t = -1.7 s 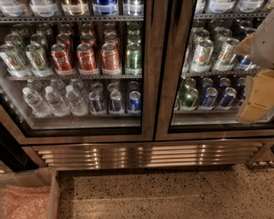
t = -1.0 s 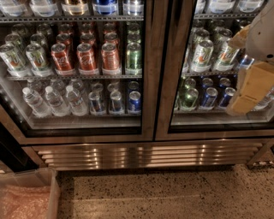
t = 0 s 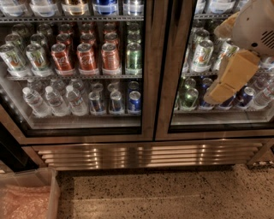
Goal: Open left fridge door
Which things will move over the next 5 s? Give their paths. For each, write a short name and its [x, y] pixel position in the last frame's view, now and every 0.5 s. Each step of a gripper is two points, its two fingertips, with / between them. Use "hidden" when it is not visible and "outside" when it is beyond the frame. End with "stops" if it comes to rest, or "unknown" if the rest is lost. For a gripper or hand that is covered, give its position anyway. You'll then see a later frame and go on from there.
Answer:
yellow two-finger gripper: [206, 100]/[215, 32] [196, 100]/[211, 33] [194, 99]/[212, 32] [177, 93]/[194, 35] [167, 87]/[184, 31] [158, 76]/[177, 23] [150, 67]/[172, 17] [144, 62]/[167, 14] [139, 61]/[164, 16] [136, 63]/[162, 18] [135, 63]/[161, 18]

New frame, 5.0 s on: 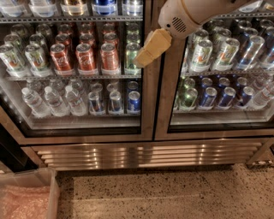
yellow two-finger gripper: [135, 63]/[161, 18] [136, 64]/[161, 19] [136, 64]/[162, 19] [137, 63]/[161, 20] [137, 57]/[158, 24] [139, 49]/[153, 28] [142, 43]/[150, 31] [143, 40]/[149, 33] [144, 39]/[150, 32] [146, 37]/[151, 30] [147, 35]/[152, 29]

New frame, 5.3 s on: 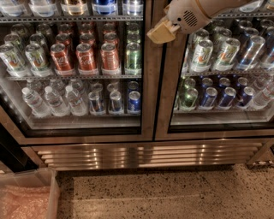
yellow two-finger gripper: [148, 35]/[153, 28] [148, 34]/[153, 27] [149, 32]/[154, 26] [150, 31]/[154, 25] [150, 30]/[155, 24] [151, 29]/[155, 23] stops

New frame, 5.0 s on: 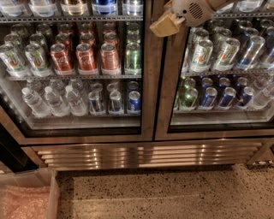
yellow two-finger gripper: [151, 28]/[155, 22] [150, 26]/[153, 20] [149, 27]/[152, 20] [148, 28]/[151, 21] [146, 29]/[149, 22] [144, 30]/[147, 23] [143, 29]/[146, 23] [141, 32]/[144, 25] stops

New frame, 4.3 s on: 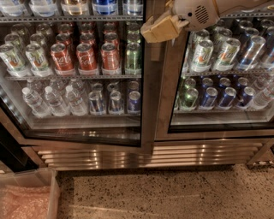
yellow two-finger gripper: [141, 32]/[144, 25] [141, 33]/[144, 26] [141, 33]/[143, 27] [141, 36]/[143, 29] [141, 37]/[143, 30] [141, 39]/[143, 32] [140, 45]/[142, 35] [139, 55]/[142, 35] [139, 59]/[143, 34] [139, 59]/[143, 36] [138, 60]/[141, 38]

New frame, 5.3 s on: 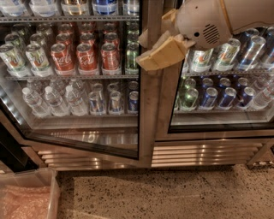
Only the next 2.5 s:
steel-framed glass fridge door: [80, 79] [79, 80] [79, 81] [79, 81] [77, 83] [25, 124]
yellow two-finger gripper: [137, 60]/[140, 40] [139, 63]/[145, 41] [151, 75]/[162, 45] [162, 86]/[178, 50] [158, 98]/[182, 40] [160, 117]/[196, 24]

